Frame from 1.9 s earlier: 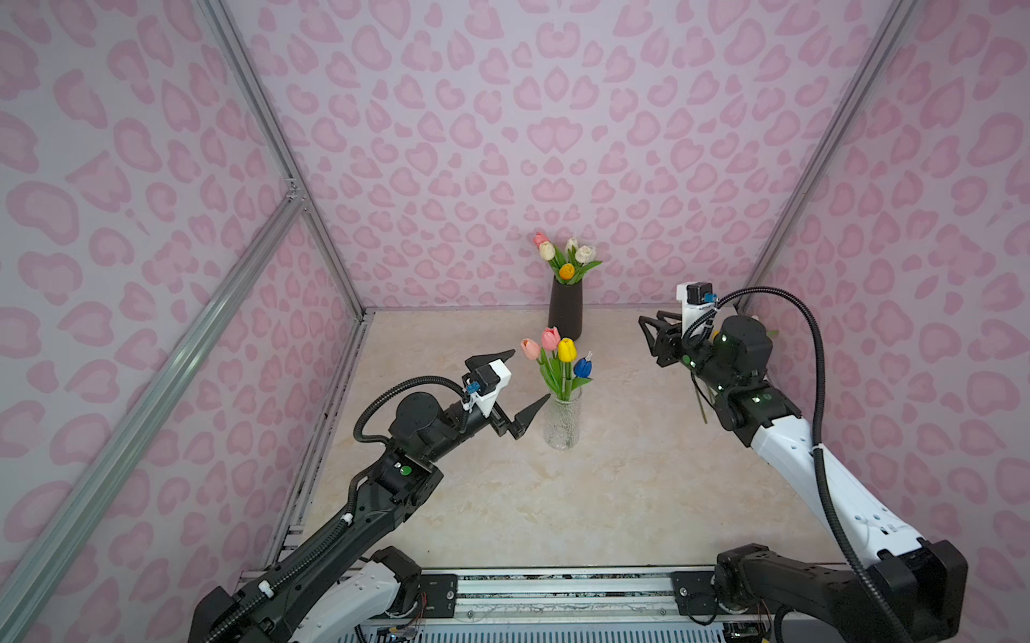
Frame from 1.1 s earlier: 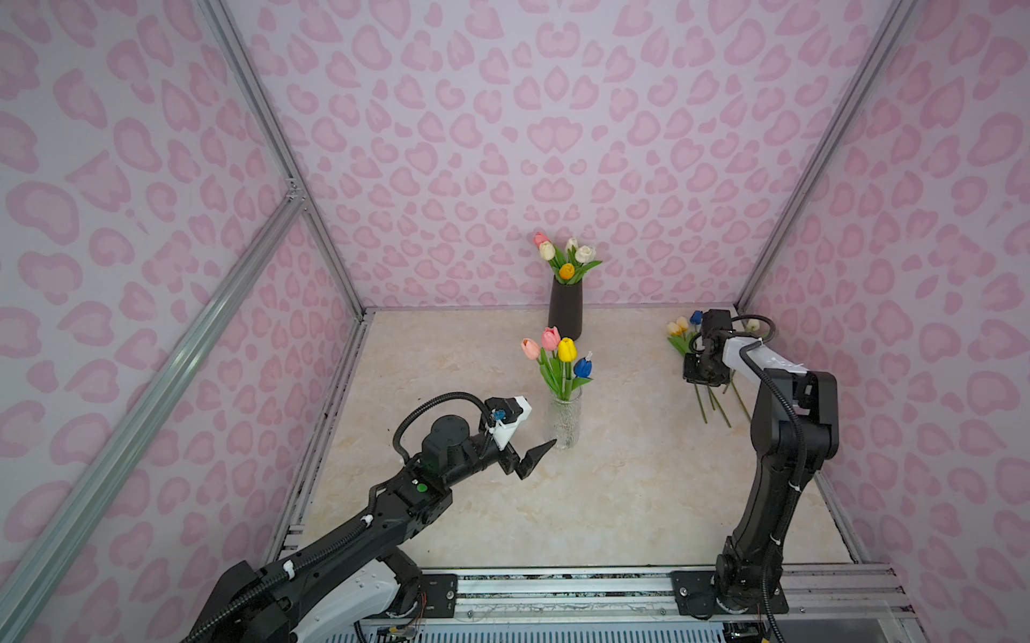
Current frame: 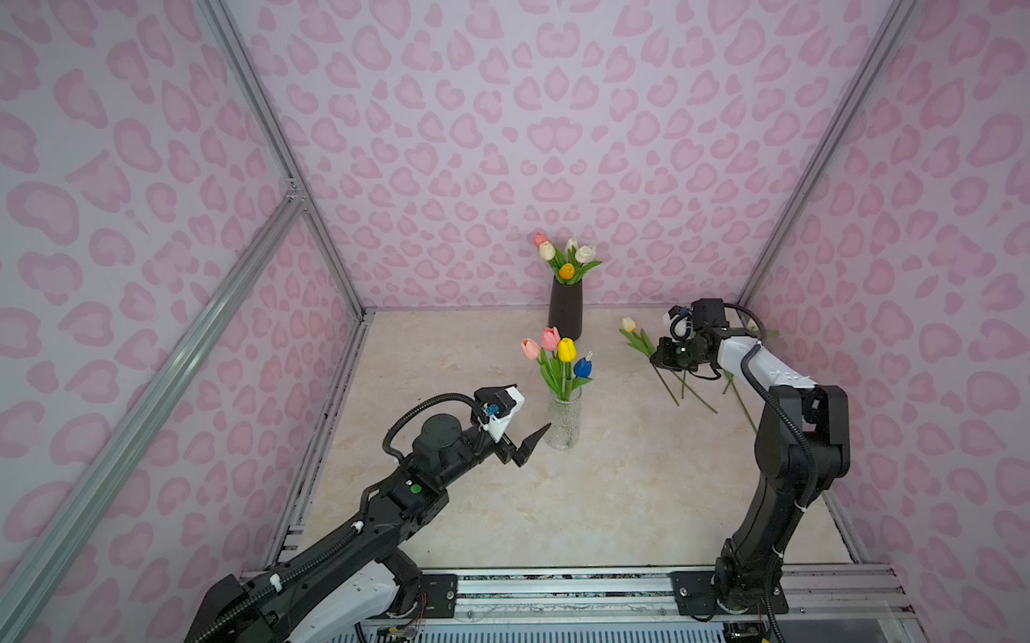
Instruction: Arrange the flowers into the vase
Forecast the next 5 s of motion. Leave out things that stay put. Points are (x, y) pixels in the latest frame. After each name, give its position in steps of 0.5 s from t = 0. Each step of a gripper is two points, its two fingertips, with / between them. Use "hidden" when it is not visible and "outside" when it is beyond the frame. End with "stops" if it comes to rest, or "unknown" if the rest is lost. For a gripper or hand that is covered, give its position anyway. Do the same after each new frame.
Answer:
cream tulip: (650, 355) (657, 337) (663, 316) (671, 348) (645, 323) (596, 310) (560, 307) (545, 313) (534, 312) (527, 331) (526, 338)
cream tulip: (671, 363) (666, 346) (663, 325) (676, 360) stops
robot's left gripper: (517, 387)/(549, 424) (513, 374)/(547, 411) (517, 371)/(551, 408) (518, 371)/(551, 408) (494, 363)/(533, 394) (487, 347)/(528, 379) (518, 328)/(547, 364) (530, 318)/(557, 352) (531, 320)/(552, 348) (522, 315)/(548, 344) (509, 319)/(537, 346)
robot's right gripper: (651, 360)/(652, 360) (660, 338)/(660, 338) (673, 327)/(673, 327) (673, 351)/(674, 351) (648, 323)/(648, 323) (592, 339)/(592, 339) (569, 338)/(570, 337) (557, 346)/(558, 346) (559, 340)/(560, 339) (567, 339)/(567, 339) (563, 358)/(563, 357)

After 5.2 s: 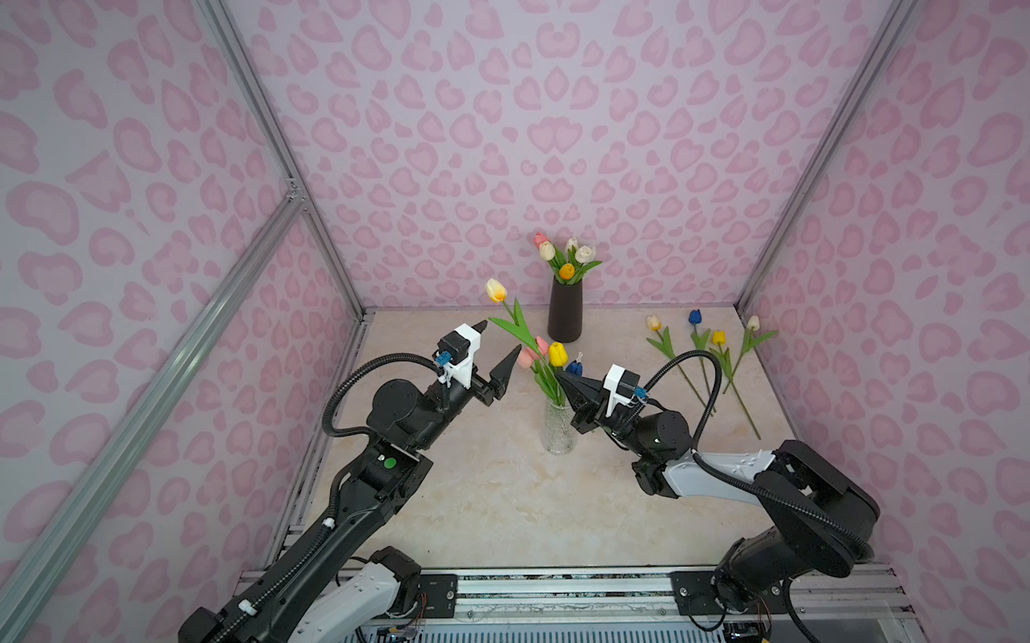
cream tulip: (526, 338) (533, 342) (540, 373) (541, 386) (541, 391) (542, 391) (543, 394) (544, 397) (543, 396) (539, 423) (534, 457)
robot's left gripper: (487, 323)/(520, 345) (491, 346)/(524, 365) (507, 347)/(534, 370) (512, 356)/(528, 371) (513, 362)/(520, 368) (512, 362)/(518, 367) (512, 362)/(519, 367) (512, 361)/(518, 366) (512, 362)/(517, 366) (508, 368)/(514, 373) (487, 376)/(499, 384)
robot's right gripper: (557, 373)/(557, 372) (545, 395)/(545, 394) (540, 398)/(541, 397) (539, 403)/(540, 402) (546, 417)/(550, 412) (553, 408)/(565, 394) (543, 415)/(553, 403) (545, 404)/(546, 403) (546, 405)/(547, 405) (544, 411)/(549, 404) (527, 448)/(536, 432)

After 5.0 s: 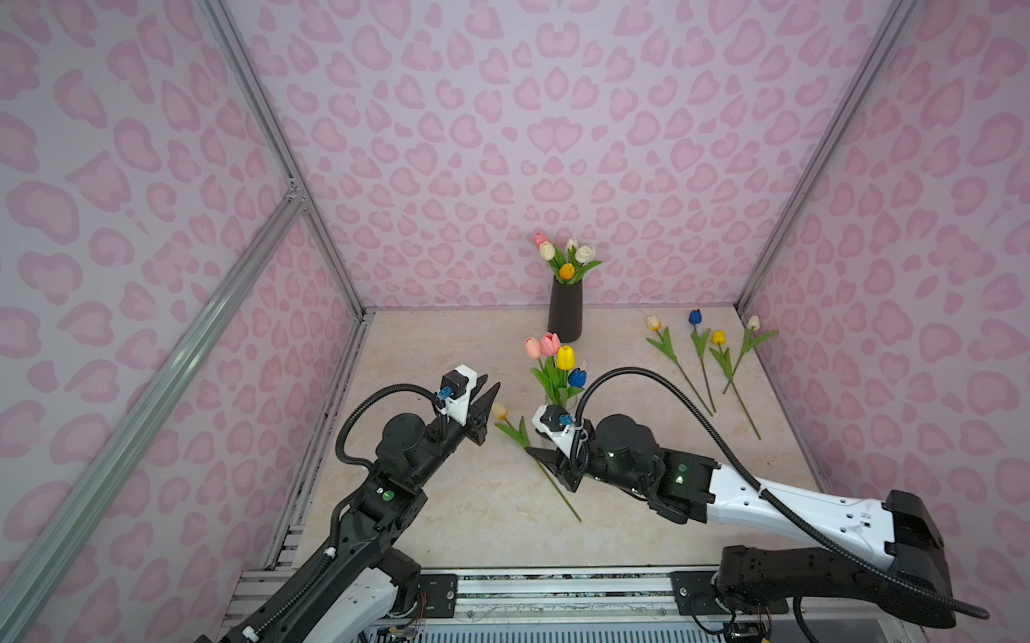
cream tulip: (534, 457) (533, 457) (531, 458) (516, 459) (495, 424) (515, 337) (542, 328) (546, 362) (547, 395) stops
robot's left gripper: (487, 376)/(499, 384) (450, 401)/(476, 410) (451, 401)/(476, 410) (448, 400)/(473, 409) (428, 395)/(453, 400) (424, 374)/(450, 380) (476, 346)/(499, 357) (482, 356)/(504, 368) (482, 358)/(505, 370) (515, 391)/(543, 436) (531, 431)/(552, 477)
robot's right gripper: (527, 448)/(536, 432) (527, 483)/(539, 468) (529, 480)/(539, 470) (530, 478)/(530, 477) (504, 456)/(504, 456) (534, 354)/(534, 353) (548, 344)/(548, 344) (551, 375)/(552, 374) (558, 384)/(574, 369) (671, 292)/(694, 291) (676, 357)/(695, 356)

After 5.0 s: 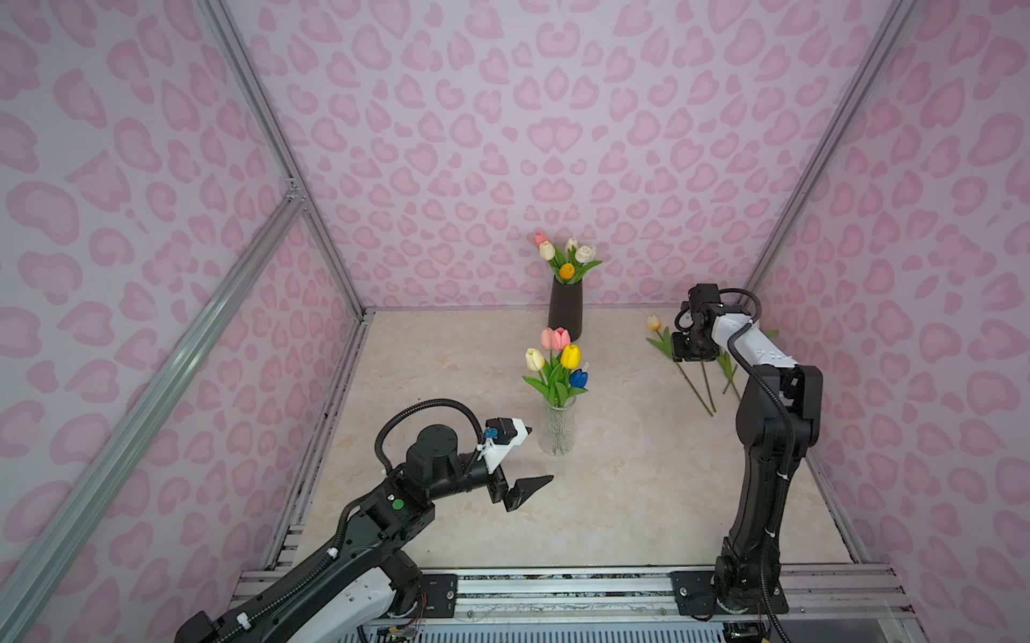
cream tulip: (676, 360) (676, 360) (677, 359) (670, 349) (651, 326) (610, 323) (570, 346) (558, 363) (557, 395) (553, 403) (552, 403)
robot's left gripper: (531, 431)/(552, 477) (533, 430)/(554, 473) (513, 413)/(542, 456) (467, 393)/(509, 419) (479, 377)/(520, 402) (474, 376)/(516, 401) (471, 377)/(514, 402) (470, 379)/(513, 403) (474, 379)/(516, 403) stops
robot's right gripper: (676, 357)/(695, 356) (678, 371)/(690, 370) (675, 369)/(676, 369) (671, 367)/(672, 367) (646, 344)/(647, 344) (591, 364)/(591, 363) (555, 364)/(555, 363) (555, 370)/(556, 369) (560, 379)/(572, 364) (654, 309)/(685, 298) (718, 336)/(739, 340)

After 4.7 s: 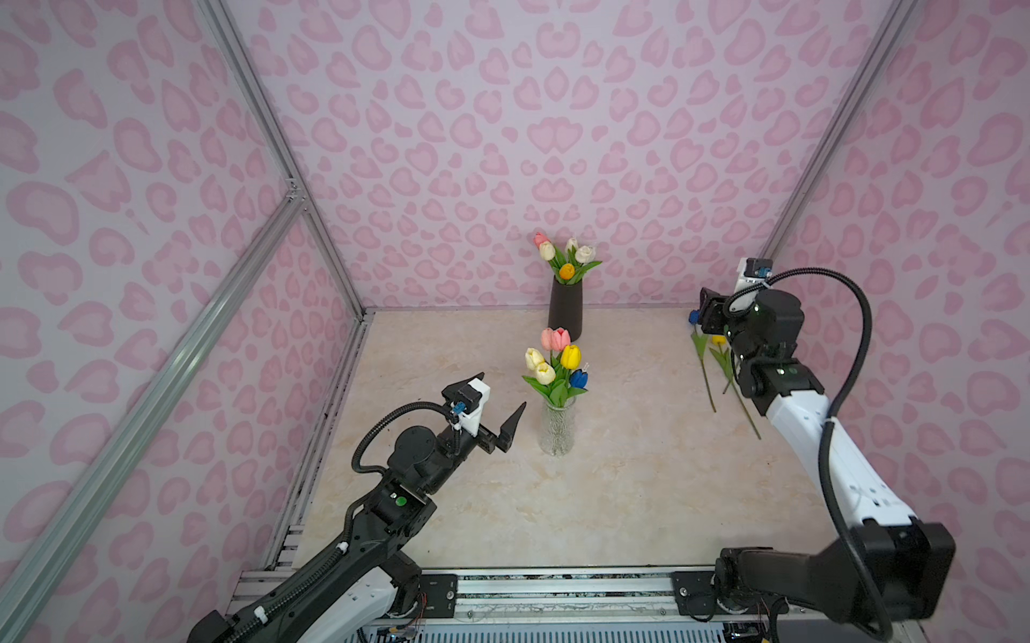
blue tulip: (702, 355) (702, 355) (702, 355) (699, 346) (686, 335) (633, 319) (597, 329) (588, 335) (580, 340) (573, 367) (566, 400)
robot's right gripper: (704, 291)/(733, 293) (707, 356)/(727, 358) (692, 362)/(706, 363) (697, 361)/(698, 361) (685, 349)/(685, 349) (628, 343)/(629, 342) (587, 355)/(588, 354) (581, 353)/(582, 352) (576, 357)/(576, 357) (576, 371)/(577, 370) (584, 377)/(594, 365)

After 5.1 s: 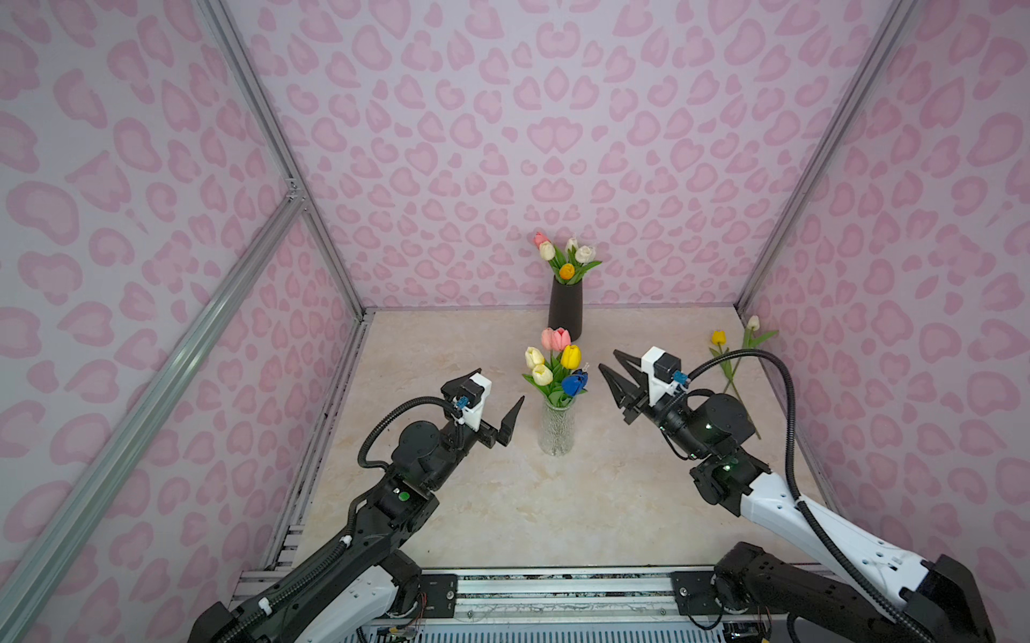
yellow tulip: (734, 378) (734, 378) (734, 378) (734, 378) (704, 326) (661, 309) (630, 314) (646, 319) (633, 322) (621, 321) (609, 330)
robot's left gripper: (481, 371)/(522, 397) (499, 375)/(535, 409) (495, 384)/(531, 417) (490, 385)/(527, 418) (483, 383)/(522, 414) (475, 370)/(518, 397) stops
robot's right gripper: (601, 363)/(614, 352) (708, 336)/(725, 338) (729, 386)/(745, 387) (734, 394)/(737, 394) (721, 350)/(721, 350) (612, 347)/(612, 346) (595, 355)/(595, 355) (618, 352)/(619, 351) (601, 363)/(602, 363) (596, 354)/(597, 353) (588, 362)/(588, 362)

